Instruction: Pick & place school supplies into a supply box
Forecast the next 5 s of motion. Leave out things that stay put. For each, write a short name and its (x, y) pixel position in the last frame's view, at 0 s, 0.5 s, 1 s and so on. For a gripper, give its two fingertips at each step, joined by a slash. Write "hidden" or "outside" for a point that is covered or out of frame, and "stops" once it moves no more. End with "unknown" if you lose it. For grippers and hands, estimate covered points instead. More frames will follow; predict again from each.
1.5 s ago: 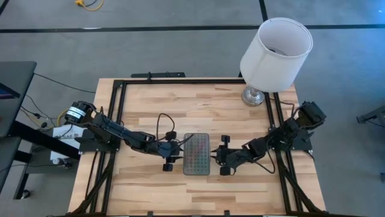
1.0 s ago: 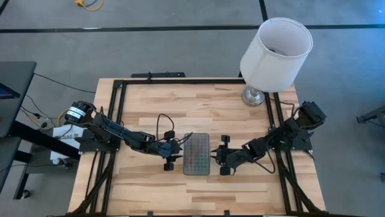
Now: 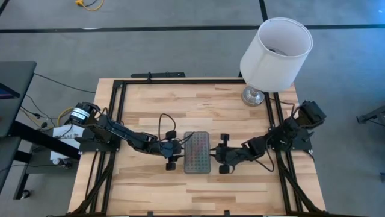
robot's left gripper: (185, 149)/(185, 154) (184, 145)/(185, 150) (184, 144)/(184, 149) (183, 143)/(184, 149) (183, 146)/(184, 151) (184, 146)/(184, 151) (182, 146)/(183, 151) (177, 141)/(178, 146) (168, 128)/(169, 134) (149, 115)/(151, 120) (144, 120)/(144, 126)
robot's right gripper: (209, 153)/(209, 150) (209, 149)/(209, 146) (209, 149)/(209, 146) (209, 149)/(209, 145) (209, 149)/(209, 145) (209, 148)/(210, 145) (209, 148)/(210, 145) (214, 147)/(214, 144) (224, 141)/(225, 137) (231, 127)/(232, 123) (239, 128)/(238, 124)

